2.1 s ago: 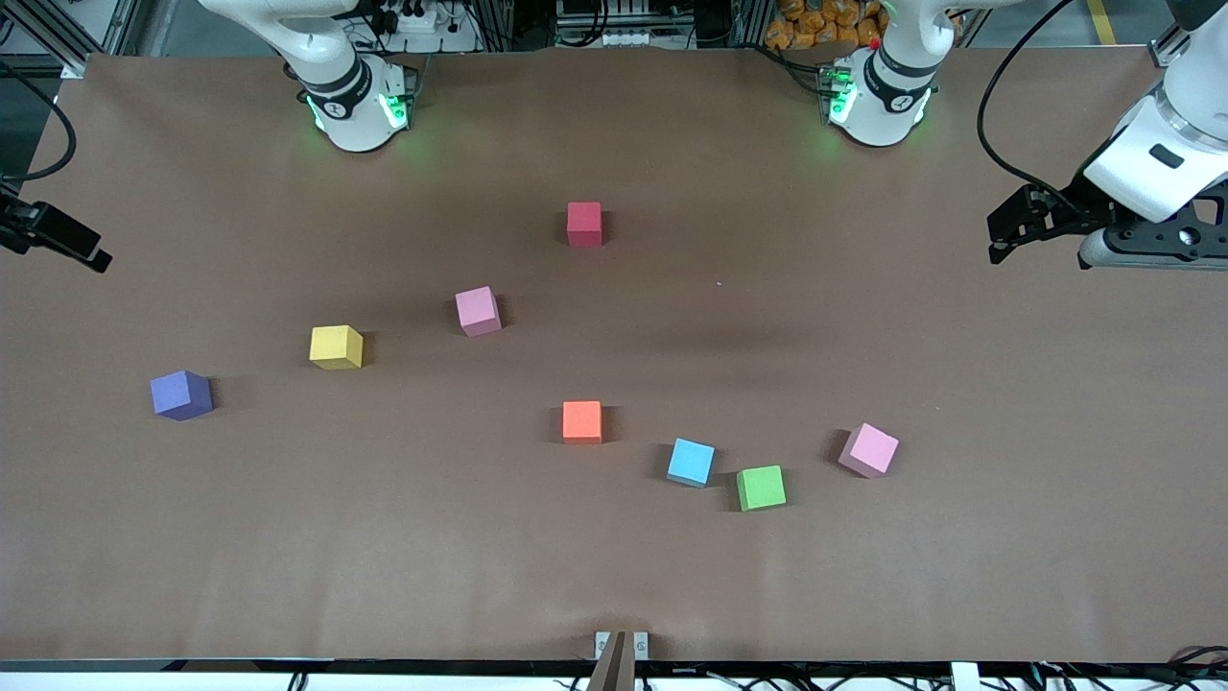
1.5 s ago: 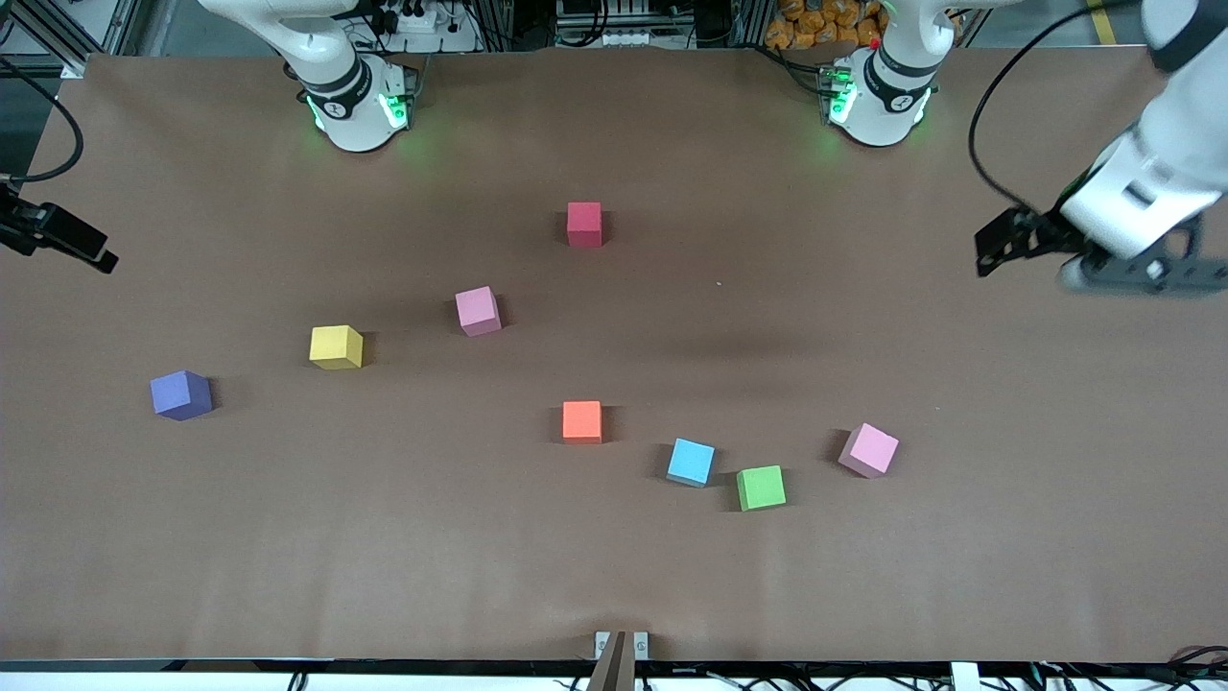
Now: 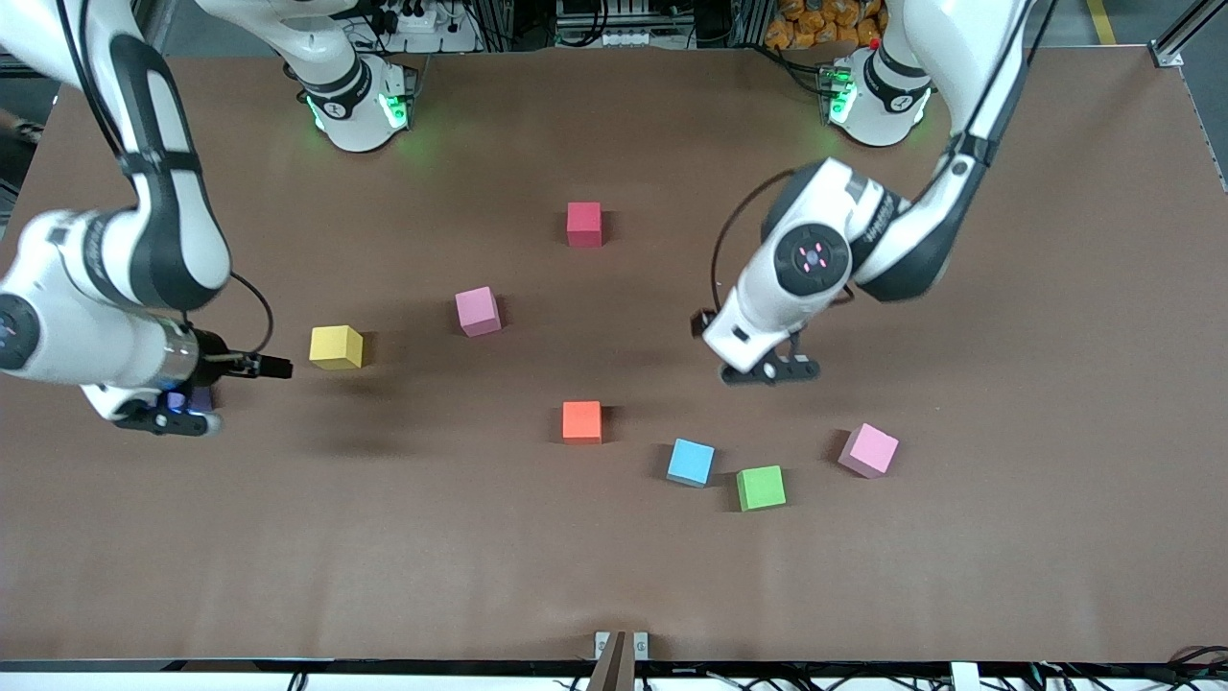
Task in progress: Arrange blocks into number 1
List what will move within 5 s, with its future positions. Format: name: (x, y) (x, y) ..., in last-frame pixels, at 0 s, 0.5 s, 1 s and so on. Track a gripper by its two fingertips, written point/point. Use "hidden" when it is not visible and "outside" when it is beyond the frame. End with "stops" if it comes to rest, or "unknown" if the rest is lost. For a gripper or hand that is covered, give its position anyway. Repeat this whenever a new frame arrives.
yellow cube: (336, 347) (336, 347) (336, 347) (336, 347) (336, 347) (336, 347) (332, 347) (325, 353) (323, 354) (375, 333) (471, 305)
pink cube: (869, 451) (869, 451) hidden hidden hidden hidden (862, 447) (851, 439) stops
robot's left gripper: (709, 337)/(766, 333) (800, 401)/(858, 393) (821, 418)/(877, 430) (846, 442)/(900, 463) (839, 444)/(892, 464) (836, 445)/(884, 463) (841, 451)/(875, 459) (827, 452)/(861, 453) (826, 441)/(862, 442) stops
robot's right gripper: (234, 367)/(289, 371) (260, 370)/(312, 368) (293, 352)/(343, 349) (301, 345)/(350, 339) (304, 345)/(352, 340) (309, 348)/(356, 342) (313, 347)/(345, 344) (312, 350)/(342, 348) (297, 353)/(328, 353) (345, 328)/(377, 331) (462, 290)/(495, 291)

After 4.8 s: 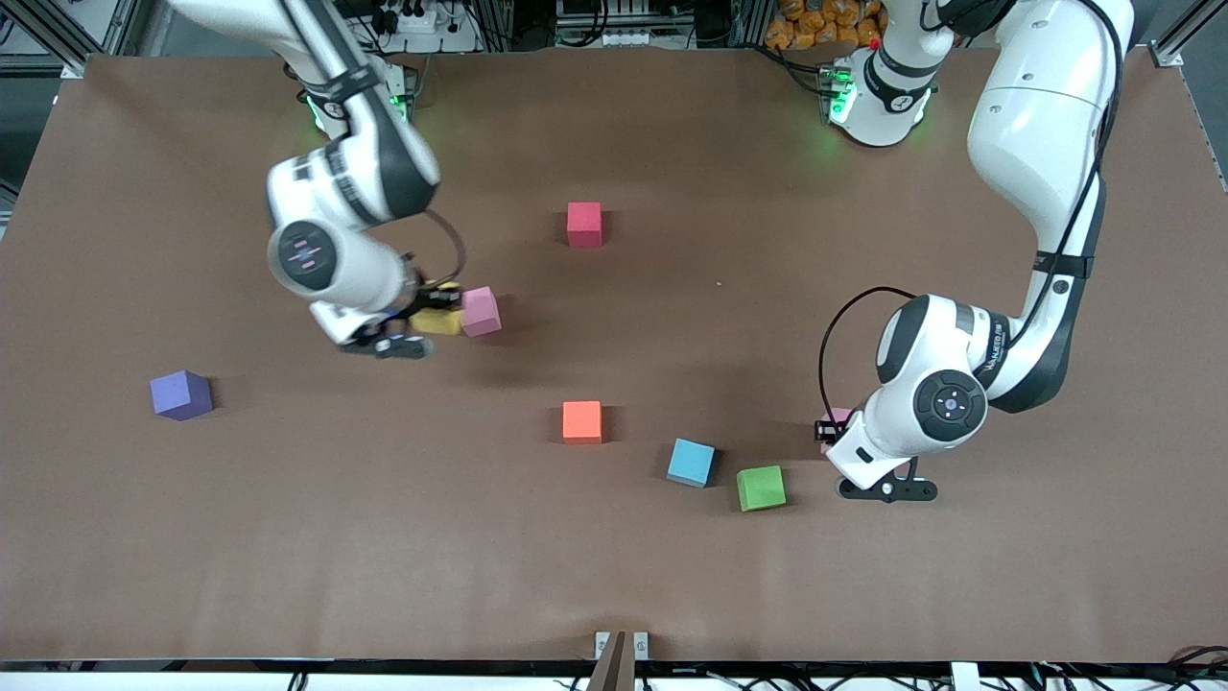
yellow cube: (438, 313) (511, 296) (571, 274) (583, 261) (583, 256) (581, 255) (579, 255) (579, 255) hidden hidden hidden
pink cube: (844, 432) (844, 432) (844, 432) (843, 430) (842, 430) (792, 411) (756, 397) hidden hidden hidden hidden
robot's left gripper: (827, 439)/(862, 440) (827, 439)/(862, 439) (827, 439)/(862, 439) (824, 436)/(859, 436) (824, 436)/(859, 436) (805, 430)/(840, 429) (705, 388)/(738, 384) (612, 333)/(644, 330) (562, 312)/(593, 312) (558, 298)/(589, 299) (560, 286)/(590, 286)
robot's right gripper: (418, 303)/(450, 305) (496, 287)/(528, 286) (558, 259)/(588, 257) (567, 249)/(596, 247) (564, 247)/(599, 246) (537, 258)/(586, 259) (449, 307)/(498, 311) (406, 321)/(454, 321) (410, 325)/(456, 317) (411, 326)/(457, 316) (426, 320)/(471, 308)

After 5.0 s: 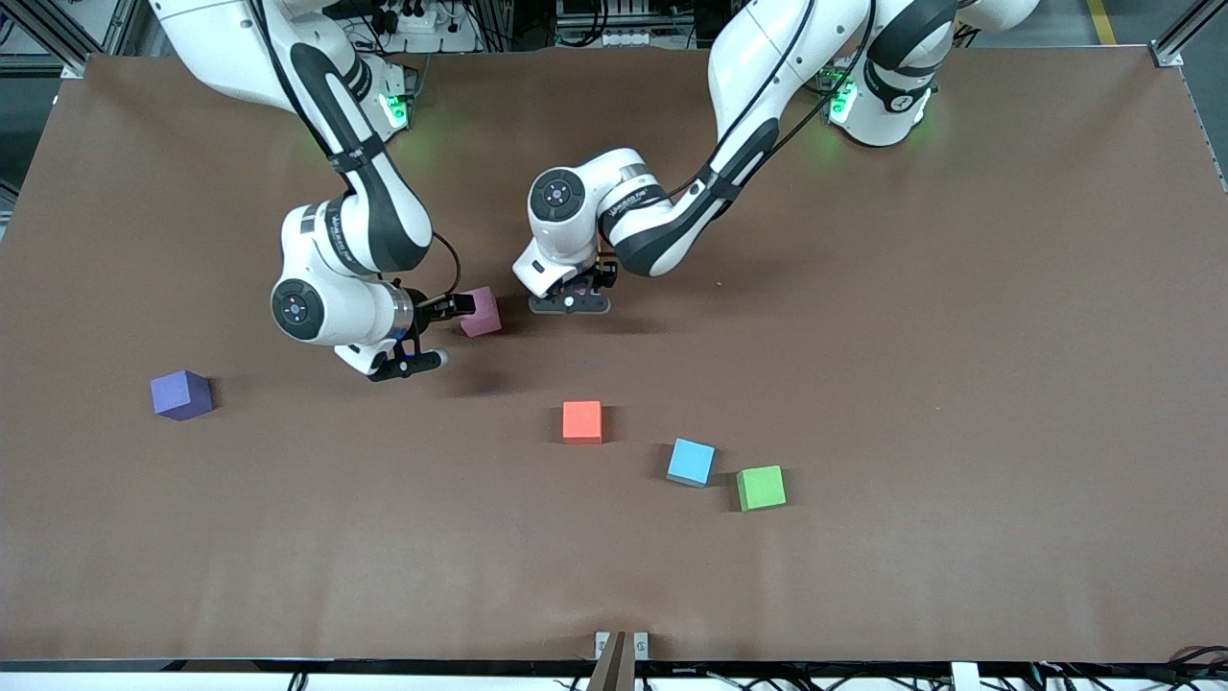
pink cube: (478, 311) (478, 311) (478, 311) (478, 311) (480, 312) (482, 313) (482, 313) (480, 322) (490, 330) (534, 330) (556, 321)
green cube: (762, 488) (762, 488) (762, 488) (762, 488) (762, 488) (762, 488) (762, 488) (762, 488) (767, 479) (752, 447) hidden
robot's left gripper: (561, 286)/(591, 287) (557, 278)/(586, 278) (555, 294)/(603, 292) (626, 378)/(676, 368) (688, 426)/(741, 417) (717, 461)/(772, 457) (731, 481)/(785, 476) (732, 492)/(780, 488) (748, 486)/(783, 482) (735, 449)/(769, 446) (703, 368)/(736, 365)
robot's right gripper: (426, 320)/(470, 309) (434, 317)/(479, 305) (436, 315)/(480, 304) (453, 312)/(497, 299) (461, 314)/(505, 300) (464, 317)/(507, 303) (469, 317)/(498, 308) (467, 327)/(494, 319) (478, 335)/(506, 328) (523, 332)/(553, 330) (548, 321)/(578, 319)

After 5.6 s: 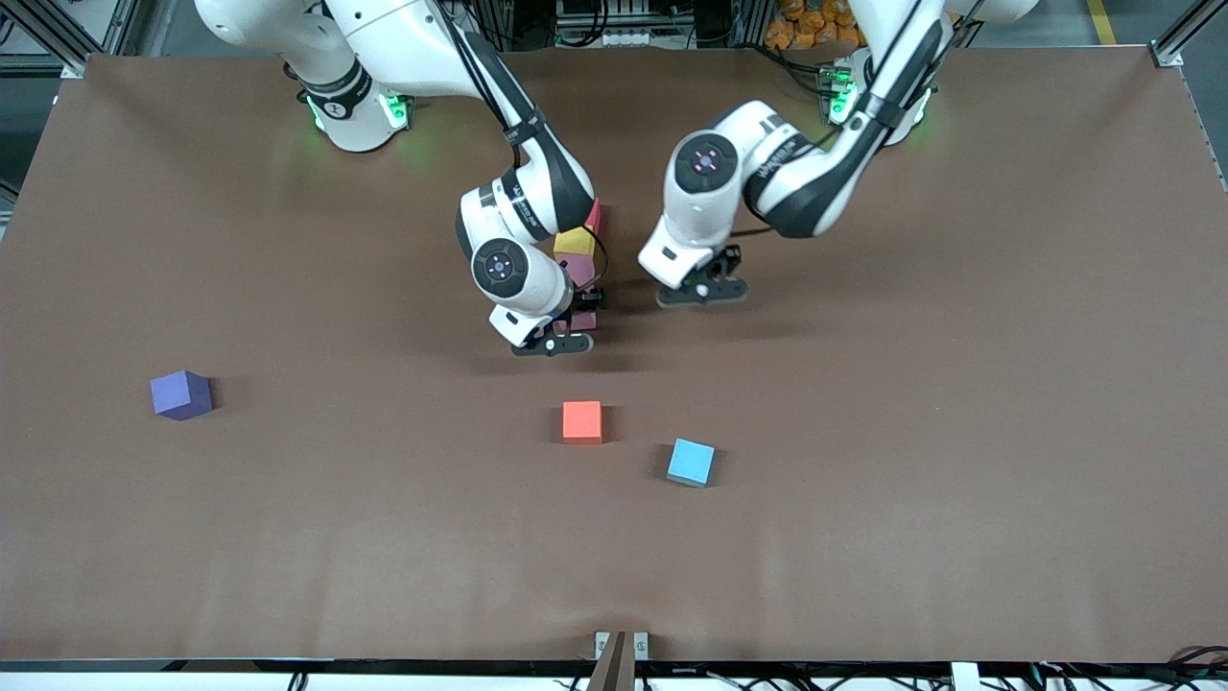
green cube: hidden hidden hidden (616, 142) (590, 112) (581, 150) (581, 167) (584, 178) (581, 184) stops
robot's left gripper: (673, 283)/(704, 280) (637, 234)/(667, 230) (641, 218)/(671, 214) (603, 151)/(633, 150) (571, 104)/(599, 104) (562, 152)/(589, 150) (564, 163)/(591, 163) (569, 174)/(596, 173) (566, 181)/(593, 180) (562, 191)/(592, 190) (552, 195)/(598, 192)
robot's right gripper: (564, 309)/(593, 307) (558, 305)/(597, 301) (501, 332)/(549, 327) (395, 363)/(446, 355) (300, 372)/(358, 366) (173, 357)/(242, 357) (63, 321)/(135, 331) (41, 309)/(113, 320) (26, 297)/(99, 309) (37, 291)/(110, 302) (49, 292)/(122, 302)

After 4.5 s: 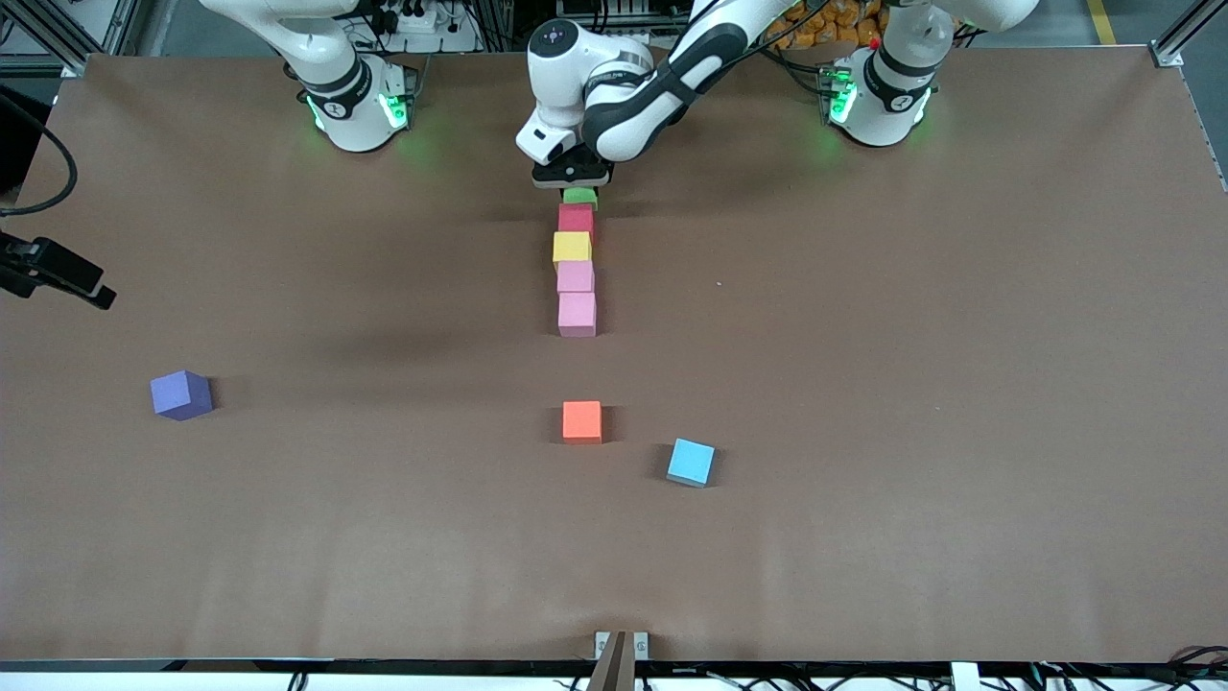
robot's left gripper: (562, 191)/(592, 190) (552, 195)/(598, 192) (543, 208)/(592, 202) (585, 284)/(637, 270) (693, 382)/(748, 365) (811, 434)/(868, 417) (859, 420)/(919, 405) (868, 380)/(932, 366) (910, 312)/(980, 295) (944, 281)/(1018, 269) (997, 252)/(1075, 246)
robot's right gripper: (36, 291)/(109, 302) (49, 292)/(123, 302) (38, 290)/(111, 301) (43, 290)/(115, 301) (48, 291)/(121, 301) (53, 288)/(126, 298) (58, 289)/(130, 298) (54, 288)/(128, 297) (43, 274)/(117, 285) (58, 269)/(133, 278) (54, 269)/(129, 278)

